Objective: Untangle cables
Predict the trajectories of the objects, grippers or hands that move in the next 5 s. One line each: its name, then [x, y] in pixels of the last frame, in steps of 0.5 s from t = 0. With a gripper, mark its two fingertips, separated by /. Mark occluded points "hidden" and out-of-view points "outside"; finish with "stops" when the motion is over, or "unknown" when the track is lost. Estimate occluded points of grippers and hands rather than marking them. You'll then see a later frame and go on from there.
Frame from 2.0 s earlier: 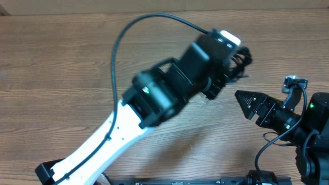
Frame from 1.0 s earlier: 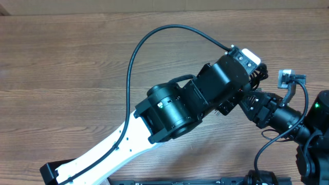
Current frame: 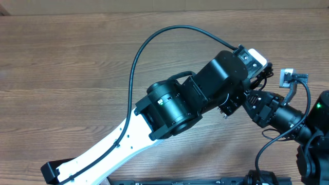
black cable bundle: [251, 86] [248, 85] [245, 85] [241, 86] [243, 78] [242, 79] [247, 83] [249, 82] [251, 79] [252, 77] [247, 77]
robot's left gripper: [243, 81]/[243, 82] [237, 79]/[237, 79] [230, 84]/[230, 84] [229, 81]/[229, 81] [232, 77]/[232, 77] [230, 79]/[231, 79] [238, 81]/[238, 82] [240, 81]/[240, 81] [242, 81]/[242, 81] [242, 79]/[242, 79] [246, 74]/[246, 74]
robot's right gripper: [236, 90]/[237, 90] [236, 89]/[236, 89] [246, 79]/[246, 79] [238, 85]/[247, 88] [235, 89]/[241, 91] [232, 89]/[238, 90] [237, 88]/[243, 90] [238, 86]/[243, 86] [237, 84]/[239, 84] [238, 85]/[238, 85] [237, 86]/[237, 86]

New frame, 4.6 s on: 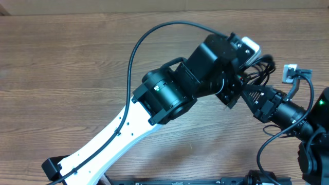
black cable bundle: [252, 76] [246, 77] [239, 79] [232, 80] [218, 58] [229, 47] [252, 44] [250, 54] [231, 71] [216, 86] [220, 94]
robot's left gripper: [245, 76]/[246, 76] [243, 73]/[244, 73] [233, 74]/[234, 74] [222, 80]/[222, 80] [215, 65]/[216, 65] [223, 44]/[223, 44] [243, 47]/[243, 48] [240, 47]/[240, 47] [210, 75]/[210, 75] [208, 82]/[208, 83] [217, 92]/[217, 92]
robot's right gripper: [238, 86]/[238, 86] [235, 85]/[235, 85] [231, 83]/[231, 83] [249, 76]/[250, 76] [243, 87]/[252, 94] [246, 81]/[252, 93] [246, 78]/[250, 91] [253, 94]/[266, 112] [253, 94]/[269, 111] [237, 93]/[255, 94] [237, 93]/[255, 92]

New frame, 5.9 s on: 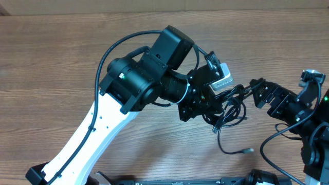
black cable bundle: [228, 108] [225, 104] [220, 93] [219, 88] [221, 89] [221, 89] [226, 95] [218, 99] [200, 103] [216, 140] [202, 130]
robot's left gripper: [222, 111]/[222, 111] [216, 106]/[217, 106] [208, 91]/[208, 91] [214, 91]/[214, 91] [215, 92]/[216, 92] [213, 88]/[213, 88] [221, 98]/[221, 98] [221, 106]/[221, 106] [193, 106]/[193, 106] [211, 129]/[211, 130] [194, 124]/[194, 124]
robot's right gripper: [255, 82]/[277, 92] [265, 95]/[290, 112] [240, 98]/[261, 100] [239, 91]/[261, 89] [240, 88]/[260, 88] [237, 89]/[256, 88] [238, 88]/[257, 87] [250, 90]/[274, 100] [234, 106]/[256, 104] [224, 126]/[239, 108] [224, 128]/[239, 111]

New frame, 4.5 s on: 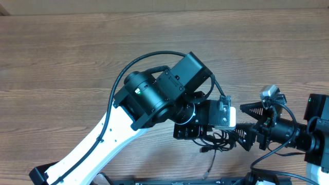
black cable bundle: [216, 140] [202, 130] [213, 134] [222, 134] [223, 115] [225, 105] [229, 90] [240, 64] [244, 59] stops
robot's left gripper: [211, 129]/[211, 130] [194, 124]/[194, 124] [214, 123]/[214, 123] [220, 112]/[220, 137] [182, 77]/[198, 103] [199, 75]/[210, 105] [200, 76]/[211, 104] [209, 71]/[229, 85] [230, 76]/[254, 76] [233, 65]/[255, 63] [231, 59]/[252, 52]
robot's right gripper: [224, 126]/[239, 108] [224, 128]/[239, 111] [222, 139]/[232, 112] [227, 125]/[227, 124] [233, 101]/[233, 101] [234, 100]/[234, 100] [239, 77]/[239, 77] [253, 53]/[253, 53] [256, 50]/[256, 50] stops

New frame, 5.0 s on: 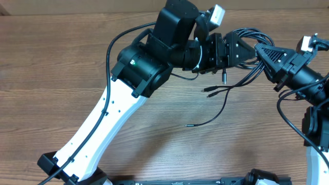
black cable bundle: [245, 58] [245, 58] [242, 54] [221, 71] [200, 88] [206, 99] [209, 101] [206, 96] [202, 91] [198, 90] [196, 91]
robot's left gripper: [231, 59]/[252, 52] [232, 54]/[247, 46] [235, 50]/[241, 47] [233, 52]/[233, 52] [198, 81]/[199, 82] [206, 91]/[207, 91] [205, 90]/[205, 90] [201, 87]/[201, 87] [200, 84]/[200, 84] [190, 75]/[190, 75] [193, 80]/[193, 80]
robot's right gripper: [256, 49]/[256, 49] [256, 48]/[256, 48] [252, 46]/[252, 46] [244, 52]/[241, 60] [230, 82]/[238, 83] [223, 94]/[227, 91] [224, 92]/[225, 92] [224, 92]/[224, 92] [226, 90]/[226, 90] [227, 88]/[234, 86] [228, 93]/[228, 93]

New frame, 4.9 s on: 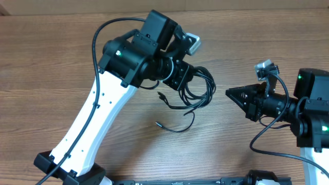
black cable bundle: [195, 90] [200, 94] [206, 97] [202, 91] [198, 85] [205, 92] [210, 93] [214, 90] [218, 95] [218, 98] [214, 94]
robot's left gripper: [191, 78]/[191, 78] [193, 82]/[194, 82] [205, 85]/[205, 85] [197, 80]/[198, 80] [190, 73]/[190, 73] [205, 83]/[205, 83] [202, 81]/[202, 81] [205, 78]/[205, 78] [218, 89]/[218, 89] [205, 79]/[206, 80] [205, 80]/[205, 80]
robot's right gripper: [228, 91]/[228, 91] [221, 98]/[229, 91] [224, 96]/[225, 95] [225, 95]/[225, 95] [219, 100]/[231, 89] [224, 95]/[227, 92] [225, 93]/[226, 93] [229, 80]/[229, 80] [227, 81]/[231, 80] [225, 84]/[235, 81] [226, 86]/[234, 81]

